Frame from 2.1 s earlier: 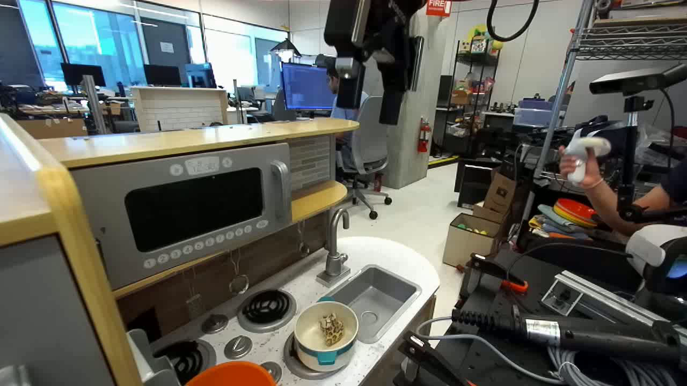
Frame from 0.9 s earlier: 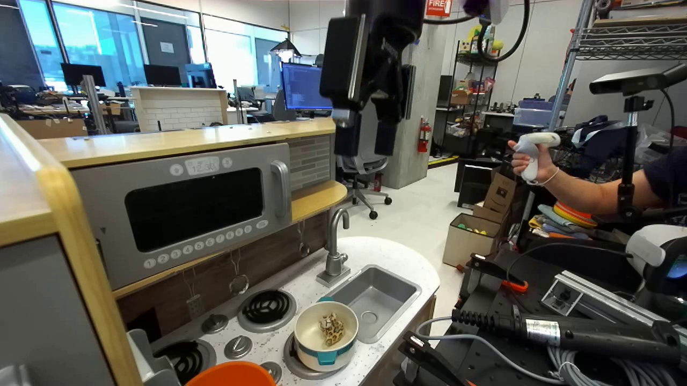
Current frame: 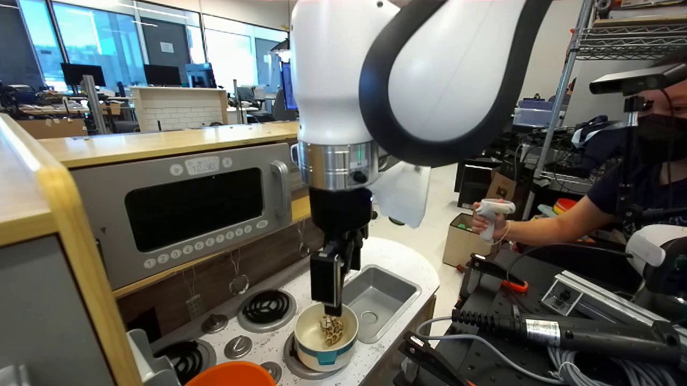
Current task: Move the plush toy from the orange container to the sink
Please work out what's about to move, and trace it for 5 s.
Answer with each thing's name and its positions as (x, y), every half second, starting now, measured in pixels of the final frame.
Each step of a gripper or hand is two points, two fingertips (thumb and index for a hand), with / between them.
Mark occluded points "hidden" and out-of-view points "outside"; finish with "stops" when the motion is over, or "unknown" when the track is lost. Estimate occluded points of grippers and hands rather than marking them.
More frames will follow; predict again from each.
human hand holding a controller: (499, 211)/(474, 205) (471, 228)/(451, 230) (458, 229)/(438, 230) (445, 230)/(425, 229) (440, 230)/(423, 234) (440, 228)/(426, 243) (436, 231)/(423, 248) (439, 233)/(424, 249) (451, 237)/(434, 249) (455, 244)/(439, 255) (459, 247)/(443, 257)
gripper: (353, 269)/(335, 310) (309, 321)/(290, 372) (271, 346)/outside (238, 339)/outside (243, 354)/outside (230, 358)/outside (224, 368)/outside (229, 367)/outside (224, 373)/outside outside outside

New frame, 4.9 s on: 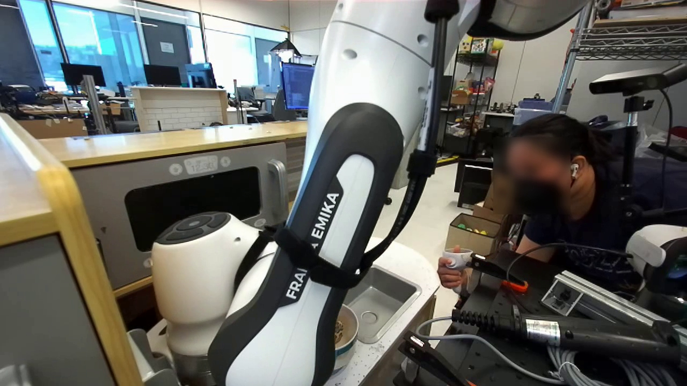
blue and brown plush toy: hidden hidden hidden hidden (221, 367) (302, 291) (362, 246) (392, 221) (388, 233) (383, 245) (380, 270)
human hand holding a controller: (458, 249)/(442, 259) (460, 241)/(443, 250) (471, 219)/(453, 227) (491, 202)/(471, 212) (535, 176)/(511, 183) (562, 162)/(540, 172) (558, 164)/(537, 171) (554, 183)/(533, 185) (542, 198)/(521, 198) (529, 212)/(510, 211) (516, 231)/(496, 231)
gripper: outside outside outside outside (236, 371)/(237, 376) (312, 301)/(312, 305) (369, 254)/(369, 257) (399, 229)/(398, 231) (396, 242)/(395, 244) (388, 255)/(386, 256) (388, 278)/(386, 279)

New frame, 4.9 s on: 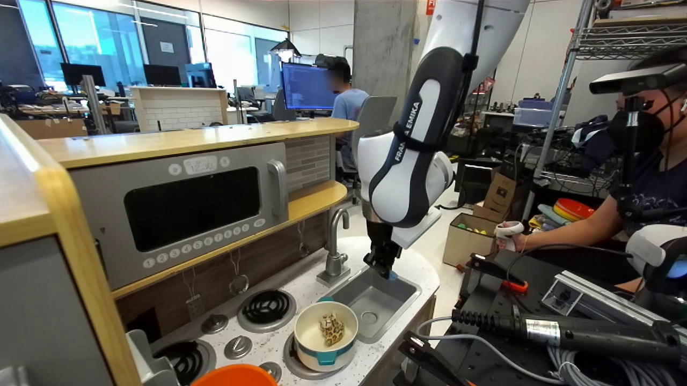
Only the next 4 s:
blue and brown plush toy: (381, 267) (377, 286) (374, 295) (378, 300) stops
human hand holding a controller: (516, 231)/(497, 229) (511, 235)/(493, 241) (511, 235)/(493, 242) (529, 220)/(507, 222) (559, 200)/(535, 199) (584, 174)/(555, 175) (616, 148)/(586, 150) (645, 141)/(612, 146) (644, 152)/(608, 159)
gripper: (387, 274)/(386, 276) (385, 292)/(384, 294) (380, 296)/(379, 299) (381, 286)/(372, 303) (384, 274)/(370, 300) (399, 260)/(385, 285) (418, 235)/(406, 261) (451, 218)/(447, 246) (460, 213)/(458, 242)

